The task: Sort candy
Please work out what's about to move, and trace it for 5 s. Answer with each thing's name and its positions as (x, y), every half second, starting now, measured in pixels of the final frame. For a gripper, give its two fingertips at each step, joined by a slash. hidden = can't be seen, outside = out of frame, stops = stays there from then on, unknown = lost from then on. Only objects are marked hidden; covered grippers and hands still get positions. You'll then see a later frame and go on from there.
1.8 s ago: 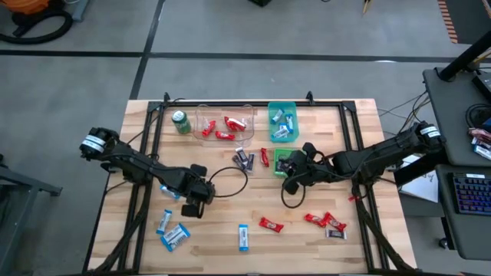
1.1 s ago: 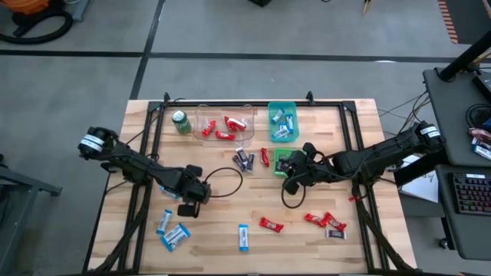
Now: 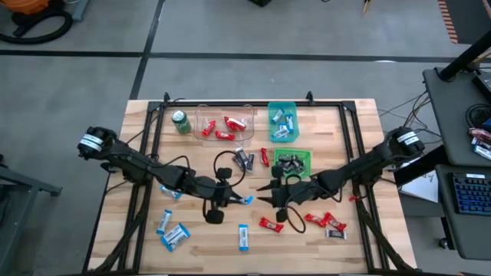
blue wrapped candy bar: (244, 200) (249, 195) (254, 191) (259, 186) hidden hidden hidden hidden hidden hidden (285, 117)
robot's left gripper: (242, 201)/(242, 202) (247, 203)/(247, 204) (248, 203)/(248, 204) (238, 192)/(238, 195) (233, 188)/(233, 191) (233, 188)/(233, 191) (233, 188)/(233, 191) (233, 186)/(233, 189) (234, 186)/(234, 188) (234, 185)/(234, 188) (234, 178)/(235, 186)
robot's right gripper: (257, 197)/(256, 191) (252, 206)/(250, 200) (252, 204)/(251, 203) (258, 185)/(258, 184) (283, 124)/(284, 124) (288, 107)/(288, 106) (285, 108)/(285, 108) (284, 112)/(286, 108) (283, 121)/(285, 115) (282, 130)/(285, 124) (284, 164)/(285, 157)

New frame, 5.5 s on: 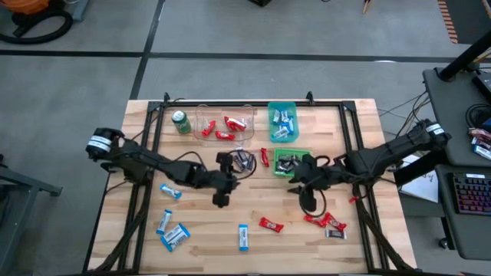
dark brown wrapped chocolate: (239, 162) (239, 162) (239, 162) (239, 162) (242, 162) (252, 159) (262, 163) (273, 166) (275, 166) (277, 167) (281, 165)
robot's left gripper: (241, 173)/(240, 182) (241, 164)/(240, 172) (240, 162)/(238, 169) (239, 165)/(239, 167) (243, 165)/(243, 165) (252, 162)/(252, 162) (263, 165)/(263, 165) (275, 166)/(276, 166) (277, 166)/(277, 166) (276, 168)/(278, 171) (270, 169)/(272, 174)
robot's right gripper: (289, 190)/(289, 183) (289, 192)/(290, 184) (289, 190)/(290, 183) (289, 190)/(290, 183) (284, 186)/(286, 179) (276, 177)/(278, 169) (278, 173)/(280, 165) (279, 171)/(280, 164) (279, 169)/(280, 165) (280, 167)/(280, 167) (288, 157)/(288, 157)

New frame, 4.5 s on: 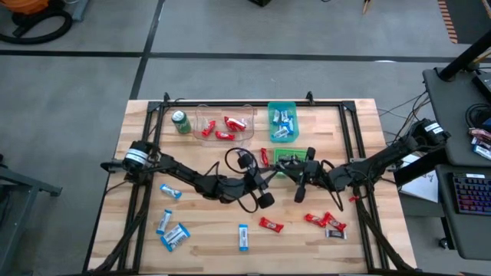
blue and white wrapped candy bar: (170, 192) (170, 192) (170, 192) (170, 192) (170, 192) (170, 192) hidden hidden hidden (206, 207) (208, 207)
robot's left gripper: (276, 168)/(278, 171) (270, 169)/(272, 174) (263, 179)/(264, 184) (222, 185)/(224, 190) (201, 185)/(203, 189) (186, 189)/(188, 193) (172, 191)/(172, 196) (171, 190)/(171, 195) (187, 198)/(187, 198) (203, 200)/(203, 202) (203, 202)/(201, 210)
robot's right gripper: (280, 167)/(280, 167) (288, 157)/(288, 157) (290, 160)/(291, 160) (289, 162)/(293, 159) (287, 159)/(292, 154) (286, 159)/(291, 154) (287, 159)/(291, 154) (287, 159)/(291, 154) (287, 160)/(291, 155) stops

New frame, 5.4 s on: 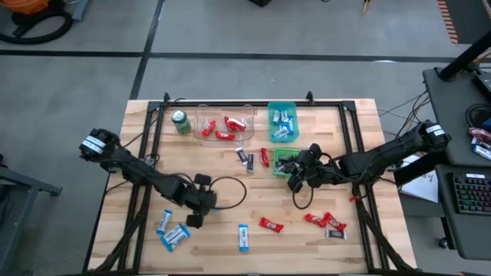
blue and white wrapped candy bar: (210, 208) (245, 198) (252, 200) (261, 184) (269, 169) (277, 150) (283, 127) hidden hidden hidden hidden
robot's left gripper: (211, 203)/(211, 204) (245, 197)/(245, 198) (252, 198)/(252, 199) (256, 197)/(256, 198) (253, 194)/(253, 200) (243, 192)/(243, 198) (240, 186)/(241, 192) (240, 182)/(241, 188) stops
robot's right gripper: (284, 165)/(288, 160) (259, 193)/(259, 185) (255, 202)/(254, 194) (255, 201)/(254, 198) (256, 188)/(256, 188) (278, 137)/(278, 136) (288, 116)/(289, 116) (285, 116)/(286, 116) (281, 112)/(286, 109) (283, 117)/(288, 114) (287, 141)/(291, 136)

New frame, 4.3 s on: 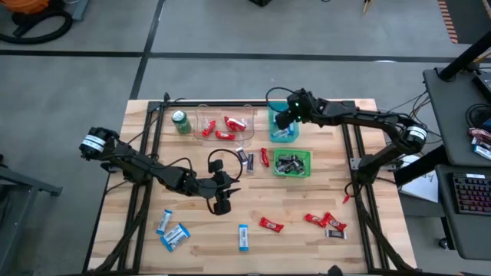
robot's left gripper: (239, 182)/(240, 188) (239, 182)/(240, 188) (246, 184)/(246, 190) (249, 175)/(250, 181) (249, 170)/(250, 175) (249, 165)/(250, 170) (248, 168)/(248, 170) (249, 174)/(249, 174) (251, 181)/(251, 181) (249, 171)/(249, 177) (248, 171)/(249, 172)
robot's right gripper: (282, 112)/(288, 109) (287, 130)/(291, 125) (284, 164)/(286, 158) (283, 176)/(286, 170) (283, 177)/(285, 171) (284, 176)/(287, 170) (284, 177)/(287, 171) (279, 178)/(281, 171) (269, 181)/(270, 173) stops

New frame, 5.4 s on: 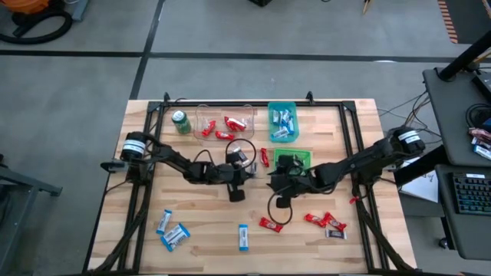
dark chocolate bar with silver ends: (253, 170) (258, 177) (259, 179) (260, 179) (262, 179) (272, 171) (280, 164) (279, 164) (280, 164) hidden hidden
robot's left gripper: (252, 176)/(252, 176) (256, 181)/(256, 181) (257, 183)/(257, 183) (258, 183)/(258, 183) (257, 177)/(257, 183) (246, 172)/(247, 179) (245, 172)/(246, 179) (245, 173)/(246, 180) (237, 177)/(238, 183) (212, 189)/(215, 195) (186, 208)/(190, 213)
robot's right gripper: (267, 183)/(267, 175) (261, 183)/(261, 176) (258, 180)/(258, 178) (258, 181)/(258, 181) (261, 180)/(262, 179) (282, 163)/(282, 162) (289, 155)/(289, 155) (287, 155)/(288, 151) (286, 158)/(288, 154) (284, 168)/(285, 164) (281, 175)/(282, 170)

